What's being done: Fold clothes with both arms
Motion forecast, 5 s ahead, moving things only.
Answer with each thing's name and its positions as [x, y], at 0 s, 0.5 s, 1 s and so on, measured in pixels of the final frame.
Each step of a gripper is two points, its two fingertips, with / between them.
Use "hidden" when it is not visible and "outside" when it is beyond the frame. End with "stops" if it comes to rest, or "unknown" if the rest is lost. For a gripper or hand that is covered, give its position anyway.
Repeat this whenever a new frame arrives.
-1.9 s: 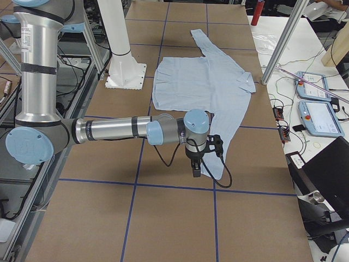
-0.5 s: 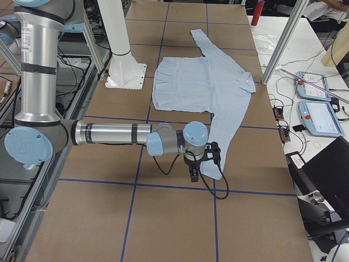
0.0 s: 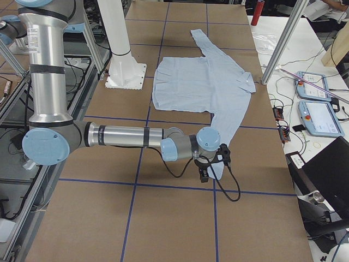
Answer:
robot's right gripper: [201, 160]/[204, 178] [213, 161]/[218, 177] [214, 165]/[218, 180] [217, 168]/[220, 182] [216, 169]/[219, 183] [215, 171]/[218, 183] [215, 171]/[217, 182] [216, 176]/[216, 177] [220, 162]/[220, 162] [219, 122]/[219, 122] [224, 81]/[224, 81]

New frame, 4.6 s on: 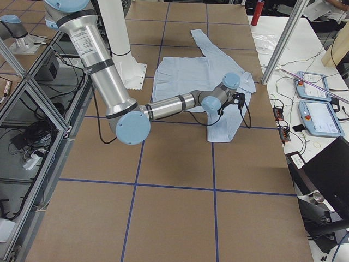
light blue shirt: [208, 88] [206, 85] [204, 82] stops
robot's left gripper: outside outside outside outside outside/[198, 3] [202, 10]/[200, 14] [200, 17]/[199, 21] [199, 23]/[199, 26] [199, 27]/[199, 31] stops
robot's right gripper: [219, 108]/[219, 109] [226, 72]/[225, 72] [224, 57]/[224, 57] [223, 57]/[223, 57] [224, 49]/[221, 56] [221, 53]/[216, 64] [218, 68]/[213, 78] [222, 81]/[217, 93] [220, 87]/[215, 99] stops

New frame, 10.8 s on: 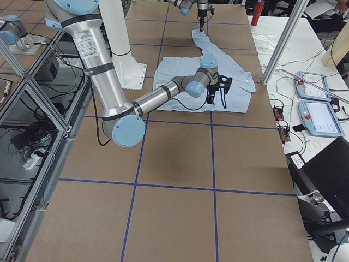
robot's left gripper: [201, 32]/[201, 32] [201, 39]/[201, 39] [204, 54]/[204, 54] [215, 65]/[215, 65] [221, 69]/[221, 69] [221, 74]/[221, 74] [218, 78]/[219, 79] [211, 74]/[217, 76] [201, 63]/[205, 65] [198, 55]/[199, 57] [198, 53]/[200, 55]
robot's right gripper: [217, 91]/[213, 104] [216, 95]/[211, 107] [215, 102]/[211, 115] [215, 104]/[211, 117] [216, 105]/[211, 118] [215, 105]/[211, 118] [214, 107]/[209, 120] [205, 102]/[201, 115] [185, 103]/[179, 114] [170, 102]/[162, 112] [162, 104]/[154, 112]

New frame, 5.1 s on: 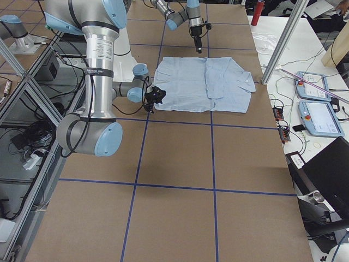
robot's left gripper: [198, 53]/[200, 54] [198, 52]/[200, 54] [198, 52]/[200, 54] [198, 52]/[200, 54] [199, 52]/[200, 54] [198, 51]/[200, 53] [198, 51]/[200, 53] [198, 51]/[200, 53] [189, 51]/[190, 53] [170, 52]/[172, 56] [163, 55]/[165, 59]
robot's right gripper: [162, 104]/[154, 113] [159, 105]/[152, 113] [160, 103]/[152, 111] [159, 105]/[153, 112] [160, 106]/[154, 112] [160, 108]/[157, 111] [161, 107]/[158, 110] [161, 107]/[159, 109] [160, 107]/[160, 107] stops

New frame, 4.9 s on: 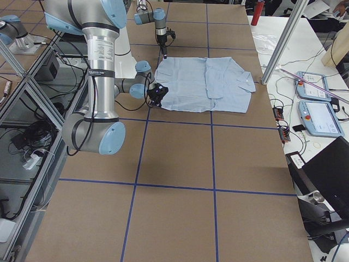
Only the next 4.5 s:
light blue shirt: [203, 85] [203, 85] [203, 85] [203, 85] [203, 85] [203, 85] [203, 84] [206, 83] [210, 83] [215, 83]
robot's left gripper: [164, 55]/[166, 59] [162, 56]/[164, 61] [162, 58]/[164, 61] [162, 58]/[164, 61] [163, 58]/[164, 61] [164, 59]/[165, 60] [166, 58]/[166, 58] [164, 50]/[164, 50] [173, 42]/[173, 42] [191, 39]/[191, 40]
robot's right gripper: [161, 107]/[161, 107] [161, 107]/[161, 107] [161, 107]/[161, 107] [161, 106]/[161, 106] [161, 106]/[161, 107] [161, 107]/[161, 107] [161, 106]/[161, 106] [158, 100]/[158, 100] [166, 91]/[166, 91] [187, 89]/[187, 89]

